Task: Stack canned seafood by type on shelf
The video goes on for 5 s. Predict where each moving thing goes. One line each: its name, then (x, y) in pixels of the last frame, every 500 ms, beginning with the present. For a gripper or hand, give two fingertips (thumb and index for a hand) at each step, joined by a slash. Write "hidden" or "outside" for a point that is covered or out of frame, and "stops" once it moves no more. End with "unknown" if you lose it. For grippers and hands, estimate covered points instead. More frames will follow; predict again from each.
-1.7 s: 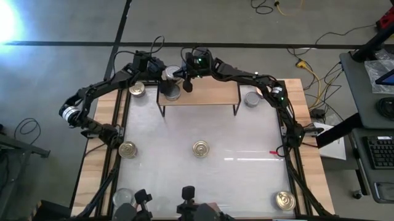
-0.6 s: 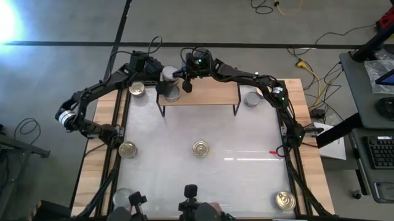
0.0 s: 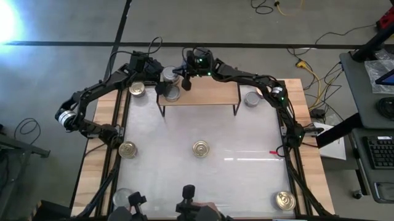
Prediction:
hand on the right: (196, 207)/(198, 203) (198, 206)/(199, 202) (198, 207)/(199, 202) (200, 203)/(203, 198) (203, 205)/(207, 200) (205, 209)/(211, 204) (206, 209)/(212, 204) (207, 210)/(214, 205) (211, 212)/(218, 206) (216, 214)/(223, 208) outside
robot's left gripper: (166, 70)/(172, 82) (166, 68)/(172, 81) (166, 69)/(172, 81) (161, 66)/(168, 79) (158, 65)/(166, 78) (159, 67)/(166, 80) (153, 63)/(162, 76) (155, 65)/(163, 77) (158, 67)/(165, 80) (155, 66)/(163, 80) (163, 79)/(170, 94)
robot's right gripper: (173, 71)/(173, 71) (174, 71)/(174, 71) (175, 71)/(175, 71) (176, 67)/(176, 67) (181, 68)/(181, 68) (179, 71)/(179, 71) (180, 72)/(180, 72) (181, 74)/(181, 74) (184, 76)/(184, 76) (187, 74)/(187, 74) (196, 74)/(196, 74)

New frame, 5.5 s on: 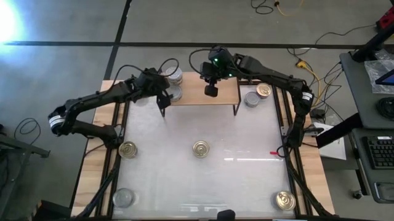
robot's right gripper: (200, 78)/(200, 78) (200, 80)/(200, 80) (197, 88)/(197, 88) (186, 87)/(186, 87) (184, 90)/(184, 90) (181, 94)/(181, 94) (180, 96)/(180, 95) (180, 95)/(180, 95) (181, 91)/(181, 91) stops

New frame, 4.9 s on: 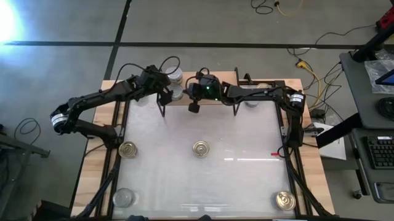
robot's left gripper: (165, 76)/(172, 90) (166, 76)/(173, 91) (166, 77)/(173, 91) (165, 76)/(172, 91) (165, 76)/(172, 91) (164, 75)/(171, 90) (170, 89)/(175, 106) (172, 128)/(173, 146) (178, 149)/(179, 165) (183, 159)/(185, 174) (182, 164)/(184, 180)
robot's right gripper: (183, 91)/(183, 91) (182, 93)/(182, 93) (184, 88)/(184, 88) (183, 92)/(183, 92) (183, 91)/(183, 91) (186, 88)/(186, 88) (191, 98)/(191, 97) (190, 113)/(190, 113) (202, 142)/(202, 142) (212, 146)/(212, 146) (212, 148)/(212, 148)

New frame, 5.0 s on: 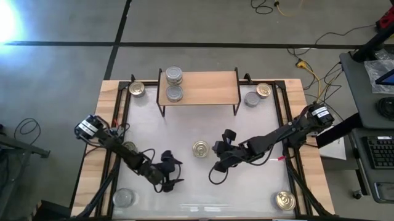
robot's left gripper: (182, 164)/(184, 180) (181, 158)/(183, 170) (184, 147)/(188, 161) (187, 143)/(192, 158) (196, 144)/(199, 159) (201, 145)/(203, 161) (202, 146)/(204, 161) (194, 144)/(197, 159) (187, 142)/(191, 157) stops
robot's right gripper: (212, 148)/(212, 148) (214, 143)/(214, 143) (214, 141)/(214, 138) (216, 143)/(217, 135) (212, 144)/(212, 136) (213, 144)/(214, 137) (219, 145)/(220, 136) (220, 153)/(221, 139) (217, 157)/(218, 143) (215, 155)/(216, 140) (208, 151)/(209, 136)

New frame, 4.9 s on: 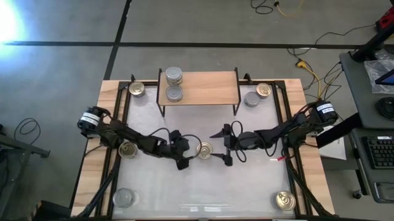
gold pull-tab can: (204, 150) (204, 150) (204, 150) (204, 150) (206, 147) (207, 143) (208, 139) (210, 118) (212, 92) (216, 87) (218, 90)
robot's left gripper: (189, 141)/(193, 156) (189, 142)/(193, 157) (187, 141)/(191, 155) (186, 136)/(192, 150) (192, 137)/(198, 151) (193, 138)/(199, 152) (187, 139)/(193, 153) (187, 145)/(193, 159) (185, 150)/(192, 164) stops
robot's right gripper: (209, 153)/(210, 137) (209, 153)/(210, 137) (219, 155)/(221, 140) (218, 156)/(219, 142) (204, 159)/(205, 144) (203, 158)/(204, 144) (205, 153)/(206, 139) (209, 104)/(215, 90) (211, 95)/(217, 83) (212, 93)/(218, 80) (218, 98)/(222, 85)

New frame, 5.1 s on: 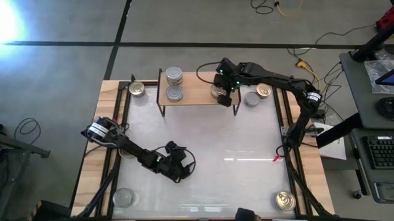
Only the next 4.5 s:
gold pull-tab can: (219, 91) (217, 91) (217, 91) (216, 91) (216, 90) (215, 90) (214, 90) (213, 90) (215, 85) (218, 81)
robot's left gripper: (184, 151)/(192, 164) (194, 125)/(200, 141) (205, 89)/(210, 101) (213, 86)/(216, 91) (216, 85)/(216, 85) (214, 86)/(214, 86) (214, 82)/(214, 82) (191, 96)/(191, 96) (184, 104)/(184, 104) (187, 108)/(187, 108)
robot's right gripper: (218, 99)/(221, 86) (217, 99)/(219, 85) (216, 100)/(218, 86) (215, 99)/(217, 85) (213, 99)/(215, 85) (217, 100)/(219, 86) (223, 90)/(227, 75) (212, 93)/(215, 81) (212, 86)/(213, 82) (214, 80)/(215, 78)

